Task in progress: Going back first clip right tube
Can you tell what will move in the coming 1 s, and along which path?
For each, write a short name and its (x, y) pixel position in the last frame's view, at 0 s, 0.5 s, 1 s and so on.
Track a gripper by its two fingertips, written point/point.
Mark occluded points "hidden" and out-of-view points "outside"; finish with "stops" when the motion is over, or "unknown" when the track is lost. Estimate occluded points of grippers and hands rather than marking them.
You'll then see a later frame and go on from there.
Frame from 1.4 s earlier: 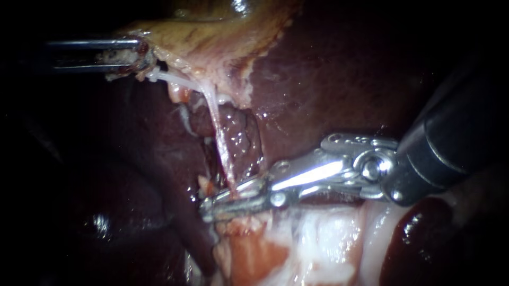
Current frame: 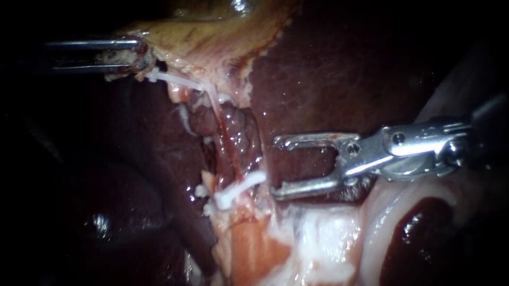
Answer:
white surgical clip: (239, 190) (236, 192) (243, 201)
yellowish gallbladder: (215, 37) (215, 37) (237, 45)
left gripper: (148, 46)/(147, 66) (148, 46)/(147, 67) (177, 56)/(175, 76)
right gripper: (275, 141)/(273, 193) (302, 132)/(297, 188) (310, 133)/(307, 185)

